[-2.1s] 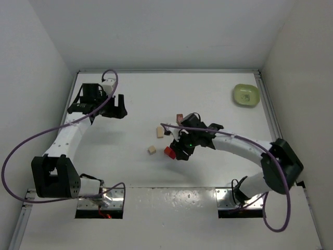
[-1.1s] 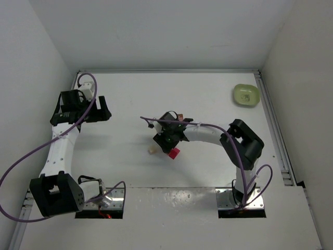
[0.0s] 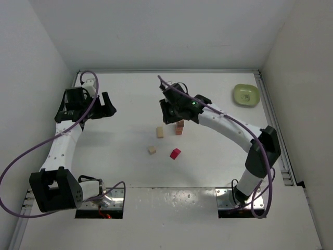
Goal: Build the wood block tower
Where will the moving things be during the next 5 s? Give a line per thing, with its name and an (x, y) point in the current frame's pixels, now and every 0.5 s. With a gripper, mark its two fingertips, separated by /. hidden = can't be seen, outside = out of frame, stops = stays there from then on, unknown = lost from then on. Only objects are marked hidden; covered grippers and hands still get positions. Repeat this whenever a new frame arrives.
orange-red block: hidden (181, 107) (181, 110) (180, 112) stops
left gripper: (105, 92)/(114, 113) (106, 87)/(115, 107) (107, 86)/(116, 107) (107, 86)/(116, 107) (107, 86)/(116, 107) (107, 86)/(117, 106) (107, 85)/(117, 106) (107, 85)/(117, 106) (97, 84)/(110, 105) (95, 86)/(108, 107) (92, 87)/(105, 108)
right gripper: (164, 121)/(169, 123) (176, 108)/(183, 108) (177, 109)/(184, 110) (176, 112)/(184, 112) (177, 113)/(184, 114) (177, 114)/(184, 115) (176, 115)/(184, 115) (172, 117)/(188, 116) (189, 131)/(204, 138) (177, 139)/(190, 145) (163, 145)/(172, 150)

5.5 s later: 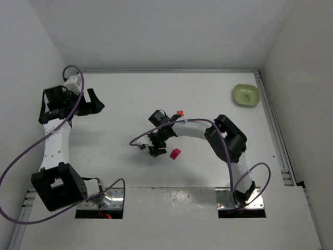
small natural wood cube: hidden (155, 149) hidden hidden hidden hidden hidden hidden hidden hidden (181, 120)
left gripper: (90, 89)/(102, 109) (91, 89)/(103, 109) (96, 90)/(107, 110) (101, 90)/(112, 110) (104, 88)/(114, 109) stops
right gripper: (150, 152)/(157, 156) (151, 147)/(157, 153) (166, 135)/(171, 141) (177, 125)/(182, 128) (179, 123)/(184, 125) (177, 123)/(184, 124) stops

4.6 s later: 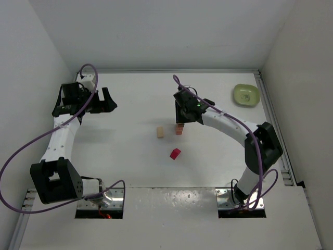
long natural wood block: (160, 132) (160, 132) (160, 132) (160, 132) (160, 132) (160, 132) (160, 132) (160, 132) (158, 109) (169, 110) (177, 112)
left gripper: (105, 87)/(115, 108) (105, 87)/(115, 108) (105, 87)/(115, 108) (136, 105)/(129, 123) (153, 128)/(141, 136) (161, 132)/(148, 137) (165, 133)/(153, 138) (165, 130)/(156, 136) (161, 105)/(154, 113) (174, 105)/(166, 115) (183, 106)/(174, 116)
right gripper: (177, 122)/(184, 122) (175, 124)/(186, 123) (175, 131)/(189, 128) (201, 132)/(217, 132) (210, 129)/(227, 131) (214, 125)/(232, 127) (215, 123)/(231, 126) (214, 122)/(231, 126) (214, 121)/(230, 123) (214, 119)/(230, 120) (214, 118)/(231, 119)

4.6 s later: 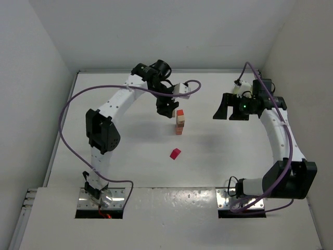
long natural wood block: (172, 112) (179, 112) (181, 114) stops
left gripper: (177, 106)/(169, 116) (185, 106)/(175, 116) (188, 108)/(177, 118) (188, 107)/(177, 117) (188, 107)/(177, 117) (188, 108)/(177, 118) (189, 108)/(177, 118) (189, 108)/(176, 119) (190, 105)/(177, 116) (154, 73)/(153, 93) (121, 73)/(130, 95)
right gripper: (214, 118)/(231, 119) (214, 118)/(231, 119) (215, 118)/(231, 119) (215, 117)/(231, 118) (215, 117)/(231, 118) (215, 117)/(231, 118) (215, 117)/(231, 118) (215, 117)/(231, 118) (215, 117)/(231, 118) (205, 127)/(219, 127) (186, 144)/(197, 150)

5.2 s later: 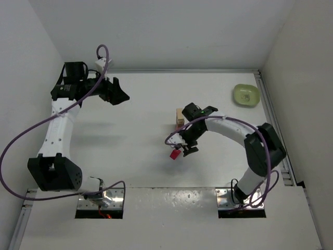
crimson roof block: (175, 154) (175, 154) (176, 154) (173, 146) (177, 130) (184, 112) (184, 112) stops
left gripper: (116, 78)/(126, 100) (113, 82)/(124, 103) (111, 84)/(123, 104) (111, 84)/(123, 103) (116, 78)/(126, 97) (117, 72)/(126, 91) stops
right gripper: (177, 146)/(186, 155) (174, 149)/(182, 156) (173, 151)/(180, 156) (173, 143)/(177, 149) (177, 127)/(181, 134) (182, 112)/(188, 114) (181, 112)/(188, 113) (178, 113)/(186, 114) (178, 113)/(186, 114) stops

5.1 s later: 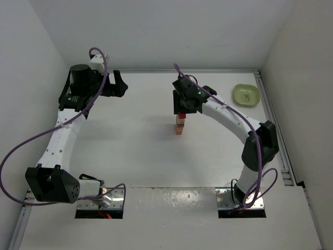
right gripper: (175, 114)/(187, 113) (171, 114)/(188, 111) (193, 103)/(200, 105) (197, 111)/(201, 111) (192, 112)/(195, 112) (187, 112)/(191, 112) (186, 111)/(189, 112) (188, 113)/(191, 113) (188, 114)/(191, 114) (186, 115)/(189, 115) (190, 113)/(194, 113)

